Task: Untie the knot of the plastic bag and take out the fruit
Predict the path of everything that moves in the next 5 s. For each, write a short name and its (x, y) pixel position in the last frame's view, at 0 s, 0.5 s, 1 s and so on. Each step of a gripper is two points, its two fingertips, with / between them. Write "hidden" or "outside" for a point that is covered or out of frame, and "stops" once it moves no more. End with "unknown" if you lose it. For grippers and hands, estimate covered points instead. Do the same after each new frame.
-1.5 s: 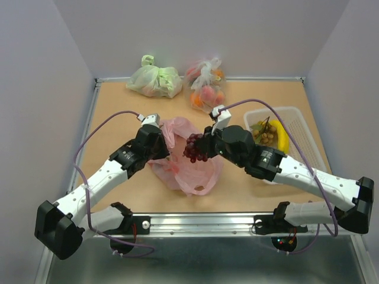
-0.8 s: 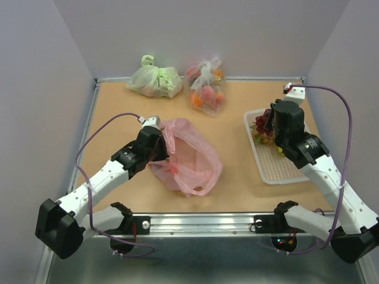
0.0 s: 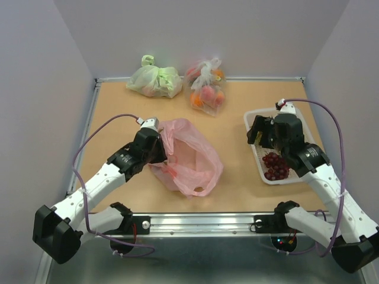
pink plastic bag: (187, 157) (184, 158) (180, 158) (175, 160) (175, 153) (178, 160) (181, 164) (183, 166) stops
red apple: hidden hidden hidden (165, 143) (170, 138) (186, 155) hidden hidden hidden hidden hidden
robot's left gripper: (167, 153)/(167, 153) (159, 157)/(159, 157) (150, 160)/(162, 156) (145, 157)/(161, 149) (152, 130)/(152, 130) (163, 145)/(163, 145) (165, 165)/(165, 165) (170, 159)/(170, 159) (173, 156)/(173, 156) (172, 160)/(172, 160) (166, 157)/(166, 157)
robot's right gripper: (248, 133)/(268, 135) (197, 158)/(212, 149) (195, 151)/(195, 151) (190, 154)/(190, 154) (196, 155)/(196, 155) (199, 156)/(199, 156) (193, 150)/(207, 145) (183, 168)/(193, 160) (188, 168)/(202, 158) (188, 169)/(199, 161) (191, 162)/(202, 153)

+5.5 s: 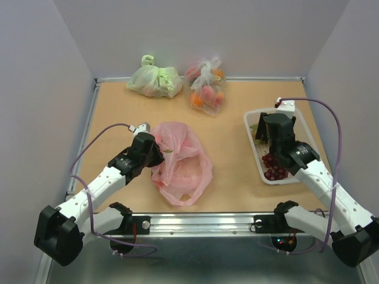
red apple: hidden hidden hidden hidden (184, 154) (184, 152) hidden (179, 162) (182, 165) hidden (184, 163)
robot's left gripper: (164, 156)/(164, 156) (165, 156)/(165, 156) (162, 158)/(164, 158) (142, 142)/(159, 137) (159, 127)/(177, 125) (168, 125)/(185, 125) (177, 135)/(177, 135) (181, 116)/(181, 116) (177, 136)/(177, 136) (173, 129)/(173, 129) (174, 130)/(174, 130)
robot's right gripper: (262, 127)/(279, 129) (261, 138)/(281, 142) (231, 127)/(250, 124) (202, 145)/(219, 139) (208, 150)/(226, 147) (212, 152)/(230, 150) (212, 153)/(230, 150) (213, 152)/(231, 149) (204, 161)/(220, 154) (181, 180)/(193, 172) (175, 164)/(191, 160)

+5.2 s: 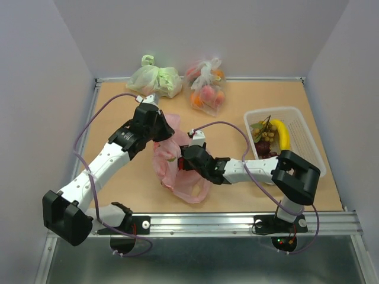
pink plastic bag: (179, 162) (176, 162) (181, 161) (184, 166) (185, 175) (186, 177) (186, 176) (186, 175) (181, 166) (185, 162) (192, 160)
red apple: (184, 163) (180, 165) (188, 151) (192, 154) (192, 169) (193, 172) (196, 167) (202, 154) hidden hidden (297, 160)
red apple: hidden hidden hidden hidden hidden hidden hidden hidden (182, 159) (186, 159) (194, 163)
robot's left gripper: (174, 131)/(174, 131) (170, 138)/(170, 138) (158, 130)/(158, 130) (159, 147)/(159, 147) (166, 156)/(166, 156) (165, 159)/(165, 159) (166, 159)/(166, 159) (163, 154)/(163, 154) (167, 131)/(167, 131) (175, 127)/(175, 127) (182, 120)/(182, 120)
robot's right gripper: (171, 159)/(189, 157) (167, 161)/(182, 157) (178, 161)/(192, 154) (188, 149)/(203, 144) (188, 176)/(203, 166) (187, 171)/(204, 164) (190, 171)/(206, 169) (198, 156)/(213, 152) (268, 127)/(285, 132) (289, 138)/(307, 150) (264, 134)/(283, 139)

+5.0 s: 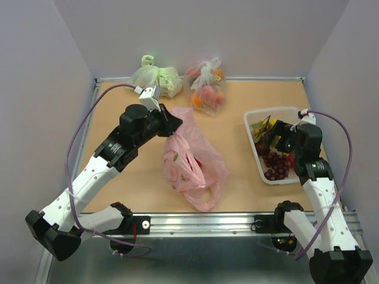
pink plastic bag: (192, 160) (193, 167) (191, 169) (191, 170) (190, 172) (188, 172) (187, 173) (188, 165) (189, 161) (189, 167) (189, 169)
red apple: (195, 163) (197, 170) (198, 171) (199, 169) (196, 170) (191, 171) (192, 172) (198, 159) (199, 153) (195, 164) (196, 168)
robot's left gripper: (182, 121)/(182, 121) (179, 143)/(179, 143) (174, 149)/(174, 149) (172, 153)/(172, 153) (167, 155)/(167, 155) (164, 152)/(164, 152) (166, 157)/(166, 157) (159, 155)/(159, 155) (162, 157)/(162, 157) (164, 151)/(164, 151) (164, 157)/(164, 157)
robot's right gripper: (262, 134)/(280, 139) (225, 154)/(237, 151) (194, 168)/(206, 165) (185, 165)/(202, 162) (194, 159)/(196, 159) (188, 167)/(201, 163) (182, 177)/(199, 170) (187, 161)/(201, 155) (197, 145)/(213, 140) (186, 168)/(203, 159) (188, 165)/(205, 158)

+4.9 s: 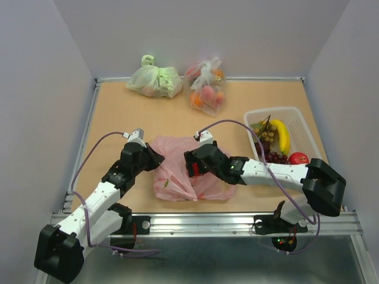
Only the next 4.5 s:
pink plastic bag: (189, 169) (190, 169) (189, 167) (185, 163) (181, 164) (176, 162) (161, 146) (157, 160) (154, 164) (153, 164)
red apple: (196, 167) (197, 167) (198, 160) (201, 151) hidden (295, 150) stops
robot's left gripper: (164, 157)/(164, 157) (164, 158)/(164, 158) (160, 157)/(160, 157) (154, 153)/(154, 153) (147, 147)/(147, 147) (144, 144)/(144, 144) (132, 121)/(132, 121) (107, 151)/(118, 138) (78, 160)/(93, 150) (72, 170)/(90, 162)
robot's right gripper: (186, 166)/(204, 158) (191, 165)/(207, 161) (194, 162)/(209, 158) (210, 142)/(227, 140) (284, 121)/(301, 129) (289, 128)/(309, 139) (300, 114)/(321, 126) (308, 138)/(331, 146) (313, 148)/(338, 153) (319, 158)/(345, 161)

